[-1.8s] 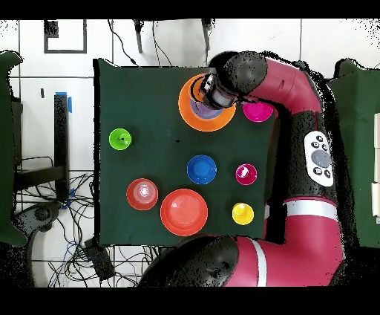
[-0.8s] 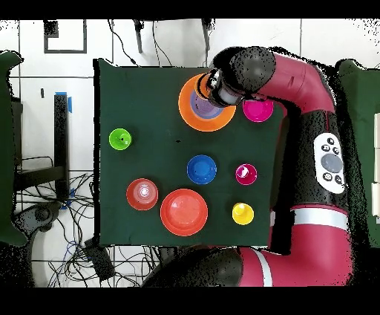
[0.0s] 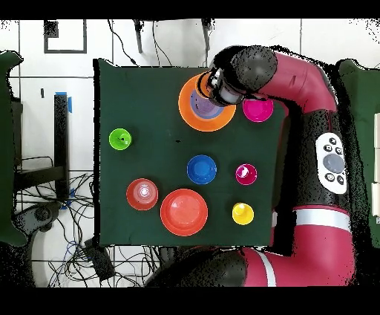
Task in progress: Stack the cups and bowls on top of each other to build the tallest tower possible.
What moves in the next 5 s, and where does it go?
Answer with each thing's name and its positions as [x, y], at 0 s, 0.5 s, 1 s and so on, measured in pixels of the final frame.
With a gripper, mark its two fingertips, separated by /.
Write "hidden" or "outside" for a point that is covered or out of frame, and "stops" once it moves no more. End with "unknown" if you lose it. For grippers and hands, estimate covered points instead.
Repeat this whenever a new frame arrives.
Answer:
small orange cup: [211, 86] [215, 86] [216, 87] [213, 88] [207, 89] [203, 88] [202, 88] [202, 89] [202, 89] [203, 91] [204, 93]
gripper: [222, 90]/[222, 90] [226, 91]/[226, 91] [228, 92]/[228, 92] [224, 94]/[224, 94] [219, 94]/[219, 94] [212, 93]/[212, 93] [212, 93]/[212, 93] [212, 94]/[212, 94] [213, 95]/[213, 95] [214, 96]/[214, 96] [214, 98]/[214, 98]

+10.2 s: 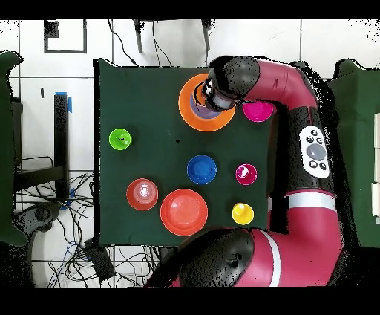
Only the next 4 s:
gripper: [216, 98]/[216, 98] [214, 98]/[214, 98] [212, 98]/[212, 98] [205, 95]/[217, 101] [205, 95]/[217, 101] [207, 93]/[218, 98] [209, 86]/[222, 92] [206, 83]/[218, 89] [187, 82]/[200, 87]

